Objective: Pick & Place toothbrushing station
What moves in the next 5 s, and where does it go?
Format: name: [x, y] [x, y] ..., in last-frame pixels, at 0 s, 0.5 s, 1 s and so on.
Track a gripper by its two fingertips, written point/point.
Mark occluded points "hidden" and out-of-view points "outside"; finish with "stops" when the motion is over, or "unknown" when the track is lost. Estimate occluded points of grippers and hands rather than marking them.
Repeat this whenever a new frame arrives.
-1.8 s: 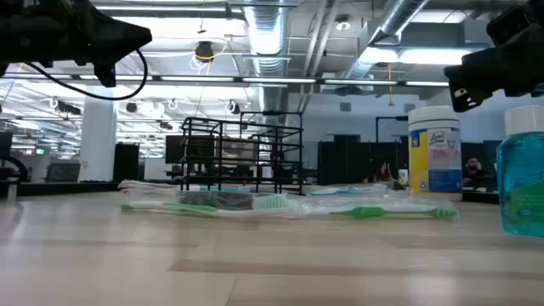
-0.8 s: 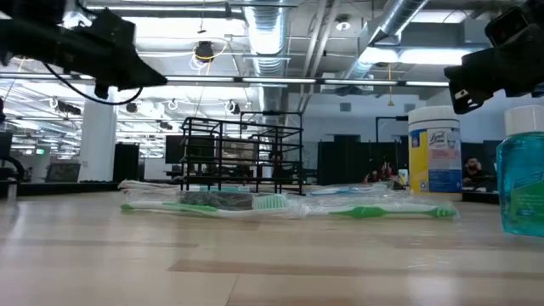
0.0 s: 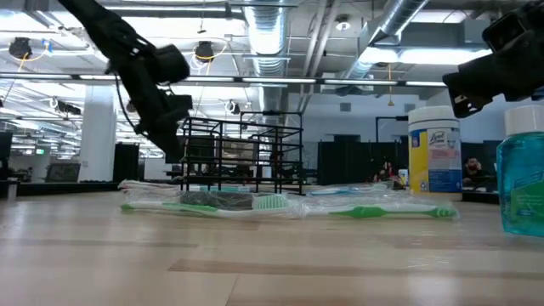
wrapped orange toothbrush: [164, 187] [164, 187] [164, 187] [165, 187] [162, 187] [171, 164] [188, 132] [212, 99] [232, 70] [238, 54] [234, 58]
robot's left gripper: [179, 160]/[179, 160] [180, 172]/[182, 174] [182, 177]/[185, 181] [180, 191]/[183, 195] [183, 192]/[183, 192] [194, 167]/[194, 167] [208, 121]/[208, 121] [231, 85]/[231, 85] [251, 47]/[251, 47] [243, 23]/[243, 23] [226, 7]/[226, 7]

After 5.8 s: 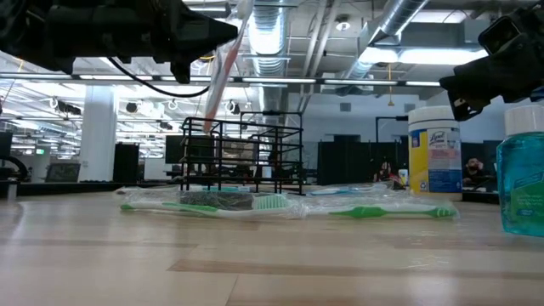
wrapped orange toothbrush: [228, 64] [226, 80] [224, 95] [222, 109] [220, 114] [218, 118] stops
robot's left gripper: [237, 33]/[237, 33] [228, 40]/[228, 40] [234, 68]/[234, 68] [235, 79]/[235, 79] [235, 82]/[235, 80] [235, 71]/[234, 64] [227, 25]/[224, 13] [208, 11]/[205, 3] stops
robot's right gripper: [453, 74]/[441, 84] [453, 74]/[441, 84] [453, 74]/[441, 84] [454, 77]/[442, 86] [454, 78]/[442, 87] [454, 78]/[442, 87] [454, 78]/[442, 87] [454, 77]/[443, 88] [446, 96]/[437, 103] [410, 113]/[402, 118] [377, 158]/[369, 161]

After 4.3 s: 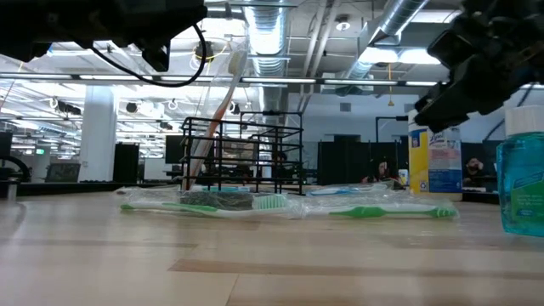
wrapped green toothbrush: [369, 211] [369, 211] [369, 211] [369, 211] [369, 211] [368, 211] [366, 210] [364, 210] [360, 182] [353, 113] [345, 53]
blue mouthwash bottle: [527, 173] [527, 173] [528, 200] [531, 217] [537, 219] stops
robot's left gripper: [208, 9]/[205, 2] [207, 7]/[203, 0] [206, 7]/[203, 0] [206, 7]/outside [206, 7]/outside [206, 7]/outside [206, 7]/outside [206, 7]/outside [206, 7]/outside [206, 7]/outside outside
robot's right gripper: [422, 116]/[415, 121] [391, 134]/[382, 138] [352, 167]/[344, 169] [354, 179]/[345, 180] [359, 173]/[350, 175] [356, 182]/[348, 182] [358, 202]/[350, 201] [356, 215]/[348, 213] [357, 209]/[356, 208] [347, 121]/[347, 121] [334, 45]/[333, 45]

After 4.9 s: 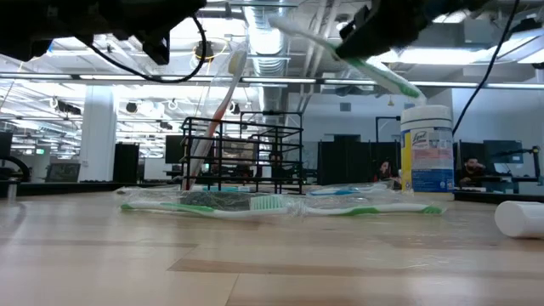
wrapped green toothbrush: [348, 58] [333, 32] [318, 7] [315, 1] [314, 1] [314, 0] [313, 0] [309, 0] [273, 0] [248, 15] [236, 36]
robot's left gripper: outside outside outside outside outside outside outside outside outside outside [242, 11]/[242, 10]
robot's right gripper: [337, 54]/[337, 54] [315, 7]/[315, 7] outside outside outside outside outside outside outside outside/[297, 2] [300, 0]/[298, 6]

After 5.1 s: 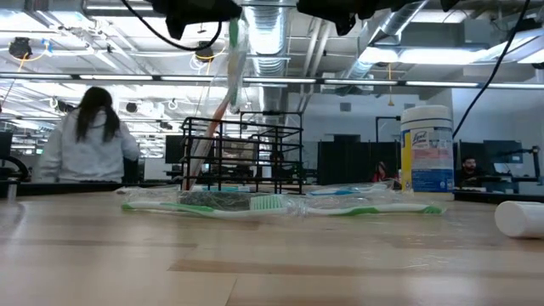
wrapped orange toothbrush: [217, 118] [204, 116] [208, 117] [211, 117] [210, 117] [209, 116] [208, 116] [207, 116] stops
wrapped green toothbrush: [234, 40] [221, 40] [208, 61] [197, 80] [195, 94] [194, 108] [193, 116] stops
robot's left gripper: [240, 16]/[240, 15] [229, 16]/[229, 16] [215, 33]/[215, 33] [207, 57]/[207, 56] [200, 75]/[200, 74] [200, 84]/[200, 84] [202, 96]/[202, 95] [202, 96]/[202, 95] [204, 104]/[204, 103] stops

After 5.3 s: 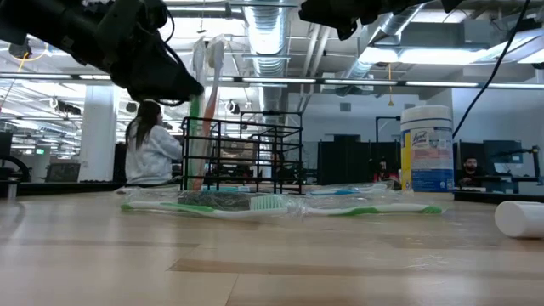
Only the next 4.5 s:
robot's left gripper: [203, 95]/[204, 89] [202, 76]/[203, 69] [201, 63]/[202, 53] [196, 38]/[197, 23] [195, 36]/[196, 21] [194, 29]/[193, 12] stops
robot's right gripper: [303, 10]/[301, 15] [303, 10]/[301, 15] [303, 11]/[301, 16] [314, 32]/[311, 37] [367, 76]/[361, 80] [397, 123]/[389, 126] [415, 151]/[404, 153] [421, 188]/[404, 188] [427, 204]/[409, 203] [426, 219]/[419, 218]

